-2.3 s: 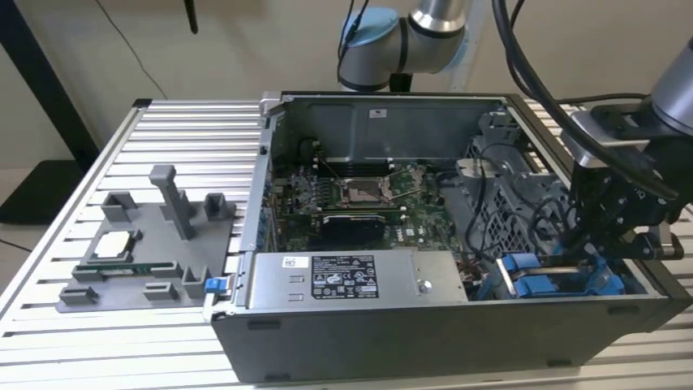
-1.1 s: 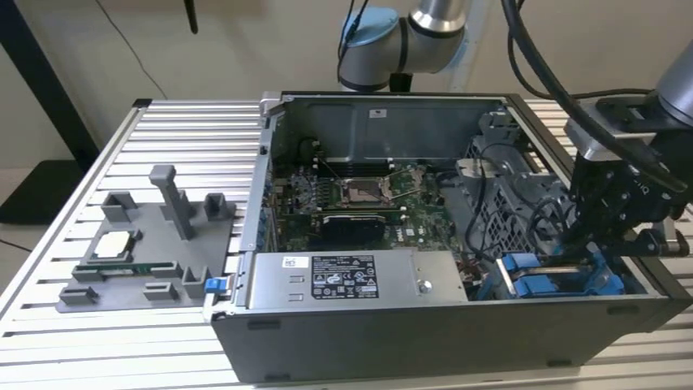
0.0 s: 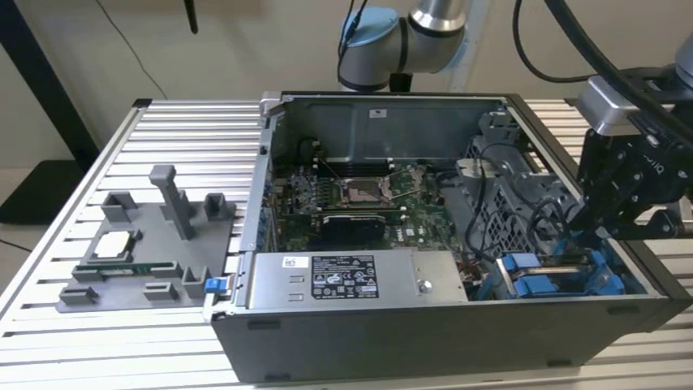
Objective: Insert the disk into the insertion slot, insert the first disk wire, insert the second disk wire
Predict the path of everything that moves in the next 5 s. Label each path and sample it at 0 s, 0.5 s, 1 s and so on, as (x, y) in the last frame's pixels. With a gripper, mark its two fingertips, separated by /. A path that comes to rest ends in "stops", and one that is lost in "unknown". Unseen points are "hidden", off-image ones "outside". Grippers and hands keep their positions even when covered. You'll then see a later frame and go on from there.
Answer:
gripper: (570, 195)/(612, 262) (571, 191)/(614, 258) (571, 191)/(613, 258) (572, 189)/(615, 256) (573, 185)/(616, 251) (571, 182)/(614, 246) (570, 179)/(612, 243) (570, 177)/(611, 241) (573, 175)/(615, 237) (582, 172)/(625, 233) (589, 172)/(633, 233)

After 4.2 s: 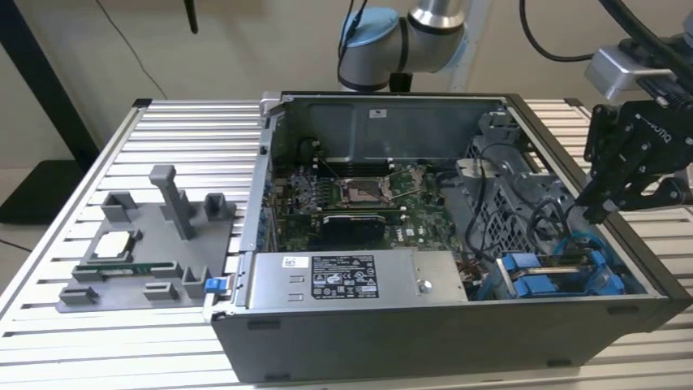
gripper: (576, 174)/(618, 235) (586, 172)/(629, 233) (589, 173)/(633, 234) (587, 176)/(630, 237) (586, 177)/(629, 238) (586, 177)/(630, 239) (586, 177)/(631, 239) (586, 177)/(631, 239) (599, 214)/(599, 214) stops

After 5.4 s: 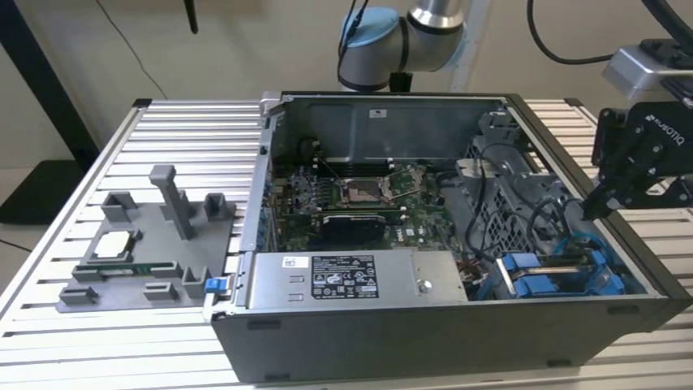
black disk cable: (548, 220) (546, 220) (543, 219) (541, 219) (539, 220) (537, 221) (536, 224) stops
gripper: (594, 212)/(594, 212) (586, 208)/(586, 208) (577, 206)/(577, 206) (567, 206)/(567, 206) (558, 206)/(558, 206) (551, 208)/(551, 208) (546, 212)/(546, 212) (544, 218)/(544, 218) stops

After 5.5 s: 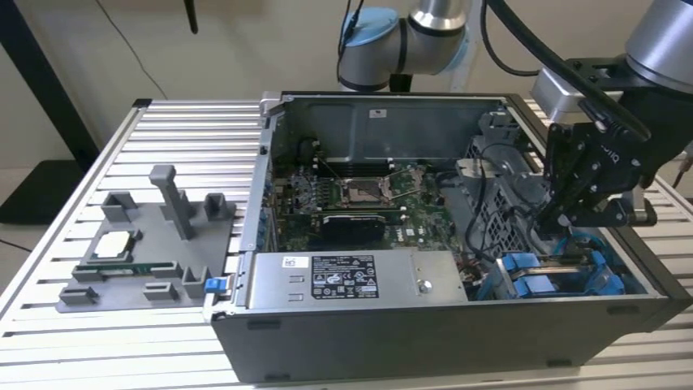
gripper: (548, 227)/(548, 227) (556, 235)/(556, 235) (563, 239)/(563, 239) (563, 243)/(563, 243) (564, 244)/(564, 244) stops

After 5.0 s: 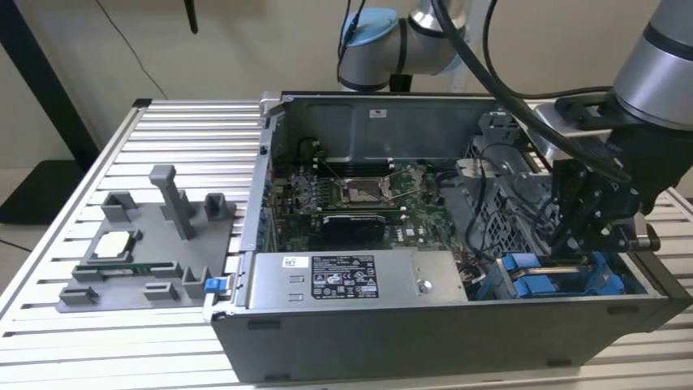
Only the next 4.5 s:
gripper: (561, 249)/(561, 249) (561, 250)/(561, 250) (559, 253)/(559, 253) (546, 214)/(585, 279) (552, 205)/(594, 270) (555, 201)/(597, 266) (557, 198)/(600, 263) (559, 195)/(603, 260) (560, 192)/(605, 258) (562, 190)/(607, 255)

